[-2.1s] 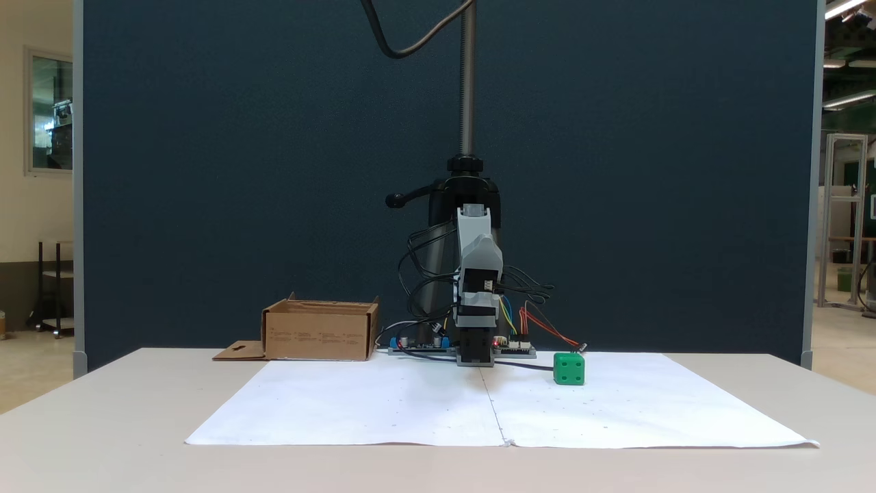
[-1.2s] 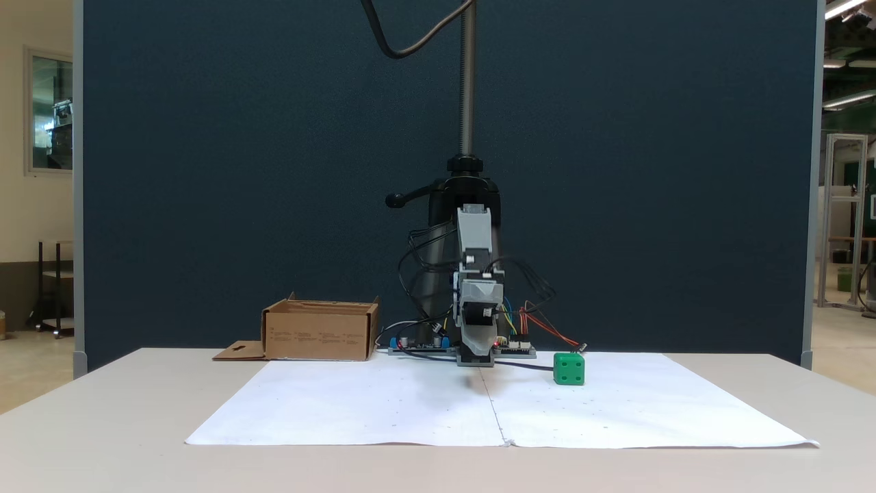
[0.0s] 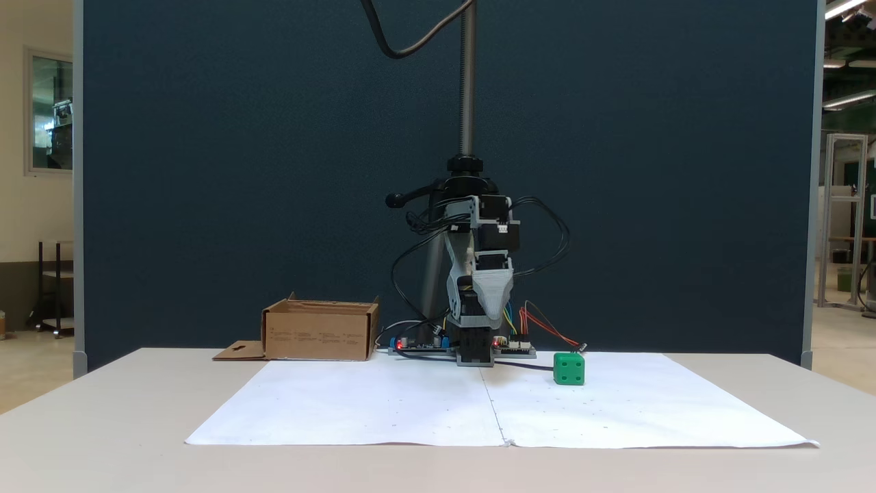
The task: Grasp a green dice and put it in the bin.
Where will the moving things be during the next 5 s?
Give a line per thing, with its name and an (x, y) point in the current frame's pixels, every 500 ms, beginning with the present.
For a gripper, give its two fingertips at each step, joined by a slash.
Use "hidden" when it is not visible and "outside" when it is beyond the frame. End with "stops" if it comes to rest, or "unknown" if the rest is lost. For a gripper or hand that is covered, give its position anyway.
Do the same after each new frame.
grey robot gripper: (494, 319)/(493, 316) (523, 310)/(520, 311) (537, 307)/(533, 316) (549, 305)/(545, 317) (565, 317)/(555, 325) (572, 330)/(557, 335) (566, 329)/(561, 328) (565, 336)/(561, 335) (565, 348)/(561, 343) (569, 355)/(563, 350) (567, 359)/(562, 352)

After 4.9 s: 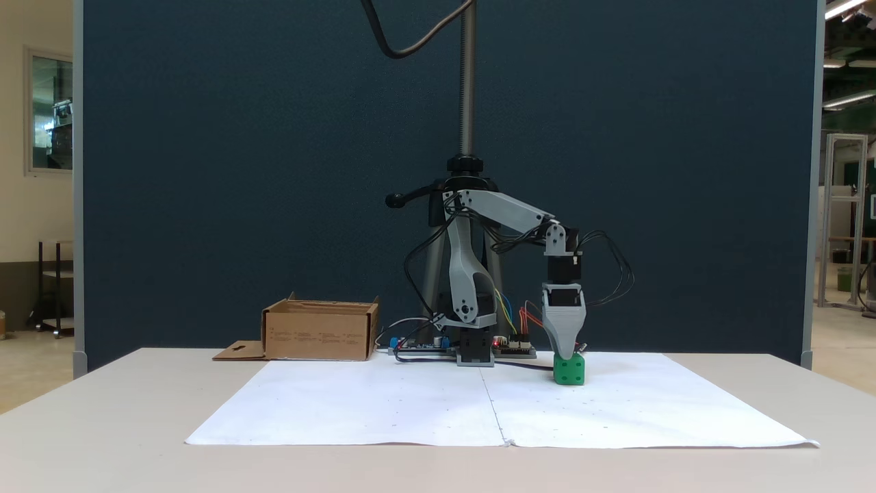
green dice: (569, 368) (569, 368) (569, 368) (569, 368) (569, 368) (568, 368) (552, 353) (527, 328) (423, 306) (351, 285) (339, 293)
grey robot gripper: (567, 359)/(561, 352) (569, 360)/(564, 355) (569, 362)/(563, 356) (569, 367)/(564, 362) (569, 380)/(564, 373) (567, 382)/(563, 376) (548, 368)/(548, 363) (518, 343)/(524, 340) (401, 319)/(429, 319) (330, 294)/(364, 299) (320, 299)/(353, 302)

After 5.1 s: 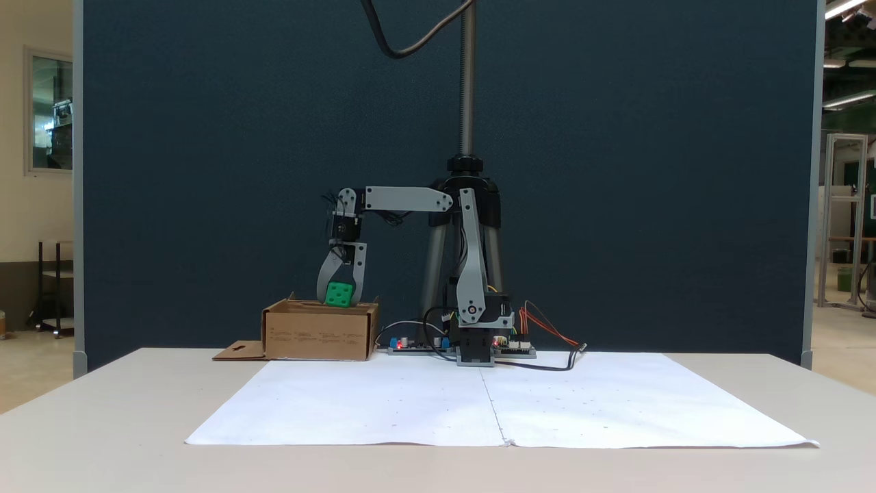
grey robot gripper: (320, 301)/(353, 304) (282, 289)/(331, 305) (360, 255)/(389, 276) (437, 222)/(448, 247) (480, 193)/(480, 217) (495, 184)/(492, 200) (494, 194)/(491, 206) (493, 200)/(491, 210) (491, 218)/(489, 227) (489, 227)/(487, 237) (489, 229)/(487, 238)

